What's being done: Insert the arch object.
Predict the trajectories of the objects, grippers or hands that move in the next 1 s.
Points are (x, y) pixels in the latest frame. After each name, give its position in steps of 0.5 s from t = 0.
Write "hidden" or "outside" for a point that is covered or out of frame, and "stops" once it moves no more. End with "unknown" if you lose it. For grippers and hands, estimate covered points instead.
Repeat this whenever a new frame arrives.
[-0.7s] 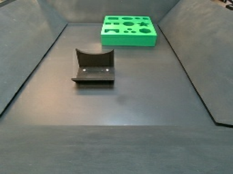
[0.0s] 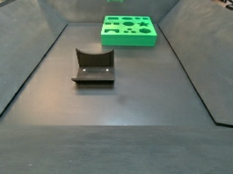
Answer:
green arch-shaped block: (115, 0) (110, 6) (111, 17)

